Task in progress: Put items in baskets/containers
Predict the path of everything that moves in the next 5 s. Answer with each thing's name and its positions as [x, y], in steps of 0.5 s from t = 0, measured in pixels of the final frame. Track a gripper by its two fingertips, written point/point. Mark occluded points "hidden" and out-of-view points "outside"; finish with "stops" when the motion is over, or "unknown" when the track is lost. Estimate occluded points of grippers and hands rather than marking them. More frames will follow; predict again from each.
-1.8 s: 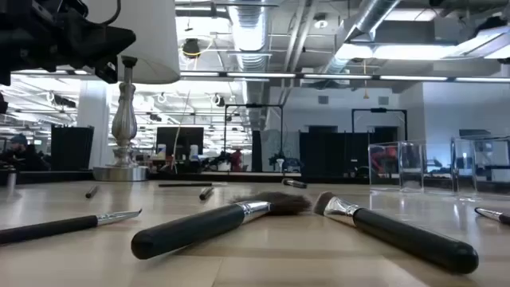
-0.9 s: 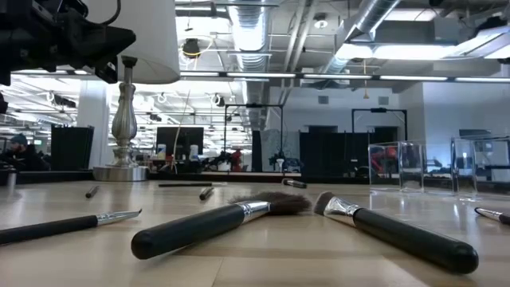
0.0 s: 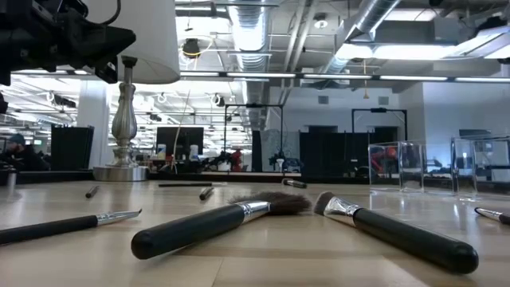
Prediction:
robot's left gripper: [135, 37]/[133, 36] [135, 37]/[133, 36] [135, 37]/[133, 36] [135, 37]/[133, 36] [135, 37]/[133, 35] [134, 26]/[133, 24] [157, 82]/[158, 76] [170, 117]/[172, 112] [174, 141]/[178, 138] [184, 139]/[188, 136] [190, 160]/[195, 160]
robot's right gripper: outside outside outside outside outside outside outside outside outside outside [283, 81]/[292, 86]

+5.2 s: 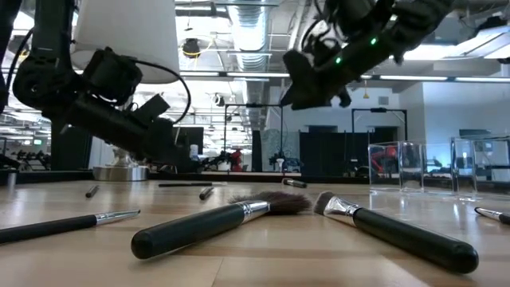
thin black makeup brush: [192, 185] [192, 185] [192, 185] [191, 177] [190, 168] [190, 170] [191, 168] [197, 166] [226, 149] [278, 87] [333, 86]
robot's left gripper: [188, 166]/[193, 166] [188, 185]/[193, 186] [189, 195]/[190, 195] [199, 174]/[199, 174] [201, 167]/[201, 167] [198, 170]/[198, 170] [200, 166]/[200, 166] [200, 166]/[200, 165] [206, 119]/[206, 113] [189, 96]/[187, 89] [187, 104]/[185, 97]
robot's right gripper: [279, 106]/[289, 110] [267, 137]/[276, 139] [247, 132]/[254, 135] [220, 158]/[228, 156] [202, 180]/[209, 173] [209, 173]/[213, 169] [210, 173]/[213, 171] [213, 178]/[214, 177] [241, 161]/[241, 160] [295, 66]/[294, 65] [333, 43]/[333, 43]

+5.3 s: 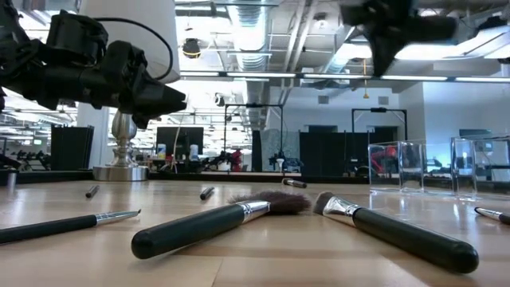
thin black makeup brush: [367, 86] [383, 105] [391, 116] [402, 133] [401, 149] [398, 155] stops
robot's right gripper: [381, 79]/[381, 79] [401, 90]/[400, 90] [407, 105]/[406, 104] [412, 115]/[409, 115] [410, 131]/[403, 130] [410, 130]/[405, 128] [412, 100]/[409, 98] [303, 71]/[305, 70] [278, 156]/[293, 154] [280, 185]/[296, 183] [284, 195]/[295, 195]

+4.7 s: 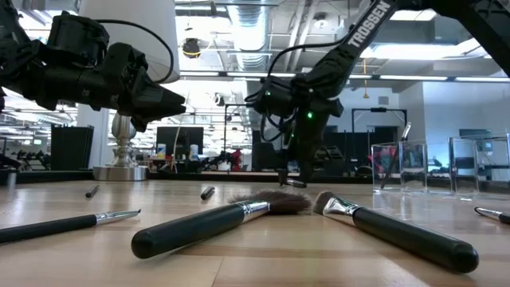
round fluffy makeup brush: [294, 183] [291, 183] [280, 142] [339, 56] [380, 86] [380, 85] [367, 71] [351, 54] [333, 53] [315, 51] [296, 49]
robot's left gripper: [186, 110]/[184, 102] [186, 110]/[184, 102] [186, 110]/[185, 102] [186, 110]/[184, 102] [186, 108]/[185, 100] [214, 47]/[211, 34] [269, 65]/[271, 51] [281, 48]/[283, 33] [281, 49]/[282, 35] [280, 52]/[282, 39] [279, 57]/[281, 44]
robot's right gripper: [281, 188]/[297, 188] [289, 197]/[292, 196] [267, 146]/[270, 146] [320, 50]/[323, 51] [361, 82]/[365, 82] [363, 83]/[366, 84] [343, 64]/[347, 65] [328, 50]/[332, 50] [295, 54]/[299, 53] [289, 52]/[293, 51] [278, 51]/[282, 50]

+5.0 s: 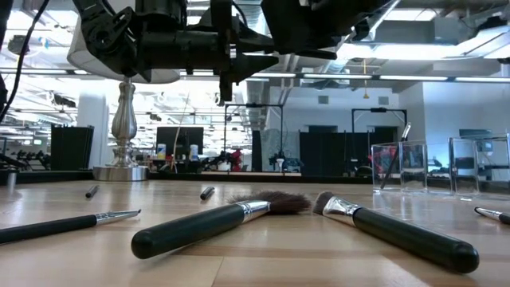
thin black makeup brush: [396, 155] [396, 155] [396, 155] [396, 155] [396, 155] [396, 155] [396, 155] [396, 155] [396, 155] [398, 156] [408, 158]
round fluffy makeup brush: [296, 49] [295, 48] [294, 47] [293, 54] [300, 54] [312, 44] [343, 60] [385, 78] [394, 110] [401, 128] [428, 157]
robot's left gripper: [279, 57]/[281, 44] [278, 48]/[280, 34] [279, 46]/[280, 33] [279, 39]/[280, 37] [279, 42]/[279, 40] [297, 25]/[297, 22] [331, 39]/[332, 37] [372, 52]/[374, 50] [381, 88]/[384, 86] [380, 92]/[385, 88] [378, 81]/[386, 74]
robot's right gripper: [278, 51]/[282, 50] [275, 47]/[279, 47] [275, 50]/[279, 50] [275, 49]/[279, 49] [283, 21]/[298, 18] outside outside outside stops

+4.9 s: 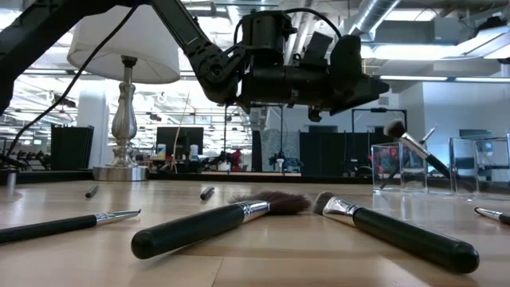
small eyeshadow brush: [502, 217] [502, 217] [502, 217] [502, 217] [501, 217] [498, 219] [495, 220] [494, 218] [484, 202] [464, 137] [457, 68]
robot's left gripper: [379, 91]/[388, 84] outside [179, 35]/[176, 29] [209, 51]/[206, 41] [209, 34]/[203, 20] [211, 38]/[206, 26] stops
robot's right gripper: outside outside outside [305, 55]/[308, 66] [422, 69]/[435, 89] outside [475, 185]/[499, 190] [473, 230]/[491, 230] [470, 225]/[471, 225] [422, 145]/[422, 145] [433, 67]/[434, 67]

